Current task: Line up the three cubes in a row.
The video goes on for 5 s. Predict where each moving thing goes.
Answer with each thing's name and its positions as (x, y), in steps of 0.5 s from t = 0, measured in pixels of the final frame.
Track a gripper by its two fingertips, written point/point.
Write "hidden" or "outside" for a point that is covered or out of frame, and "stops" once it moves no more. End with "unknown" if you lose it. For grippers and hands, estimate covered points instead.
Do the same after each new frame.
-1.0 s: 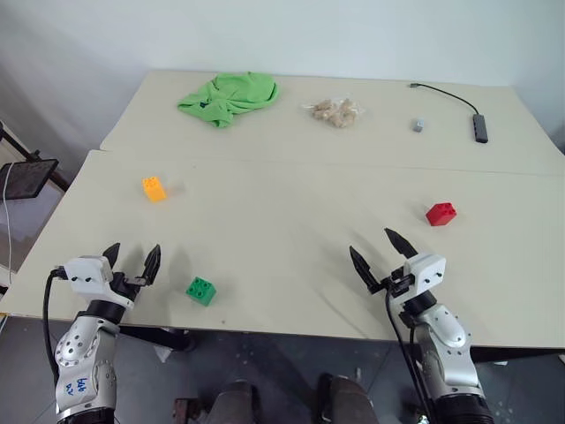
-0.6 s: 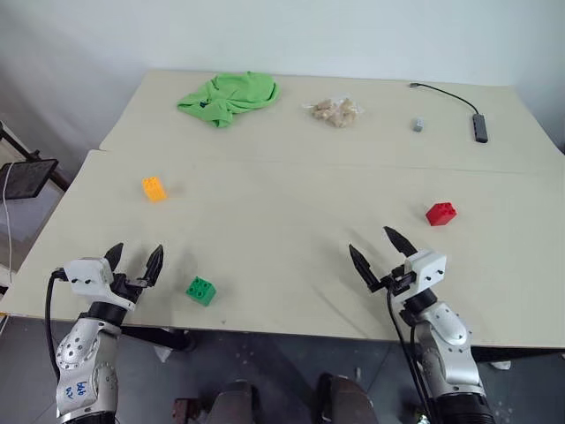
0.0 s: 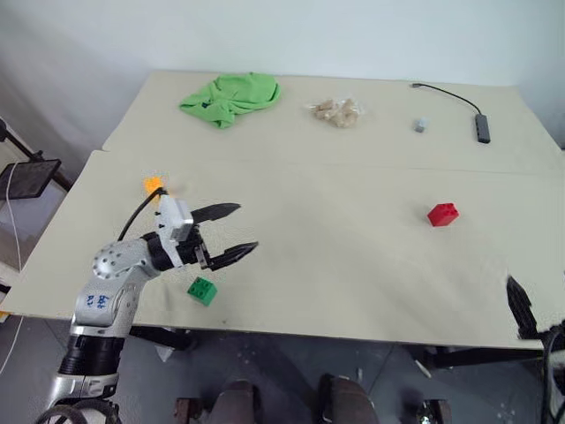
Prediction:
red toy brick: (443, 215) (436, 210) (438, 210) (401, 220) (361, 231) (338, 239) (341, 239) (341, 239) (340, 239) (342, 240) (345, 240)
green toy brick: (201, 291) (198, 292) (198, 292) (196, 293) (194, 294) (193, 295) (197, 293) (231, 270) (285, 233) (289, 233) (290, 236)
orange toy brick: (154, 189) (148, 191) (148, 191) (146, 191) (142, 192) (143, 191) (147, 190) (146, 191) (143, 192) (147, 190) (151, 188)
left gripper: (241, 206)/(259, 243) (260, 215)/(272, 254) (254, 210)/(269, 250) (211, 224)/(231, 256) (160, 240)/(187, 264) (116, 274)/(149, 292) (174, 278)/(203, 300) (226, 258)/(241, 277) (286, 223)/(289, 243) (228, 224)/(243, 247) (151, 227)/(183, 255)
right gripper: (509, 275)/(563, 270) (444, 213)/(486, 206) (423, 208)/(451, 202) (397, 226)/(411, 208) (369, 244)/(376, 213) (354, 269)/(354, 226) (347, 292)/(344, 247) (352, 297)/(353, 252) (364, 297)/(371, 253) (347, 279)/(359, 236) (324, 255)/(339, 212)

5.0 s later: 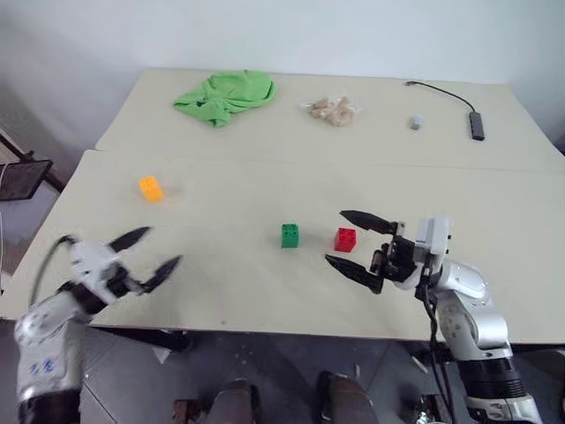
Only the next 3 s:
orange toy brick: (151, 188) (151, 188) (152, 188) (162, 188) (231, 226) (238, 232) (237, 235)
left gripper: (151, 227)/(183, 255) (135, 203)/(168, 213) (139, 187)/(171, 186) (151, 191)/(171, 189) (229, 218)/(230, 236) (235, 223)/(237, 241) (237, 223)/(237, 246)
right gripper: (324, 255)/(339, 212) (320, 257)/(333, 214) (317, 260)/(331, 216) (317, 265)/(333, 223) (339, 274)/(357, 232) (343, 286)/(362, 244) (344, 288)/(364, 246)

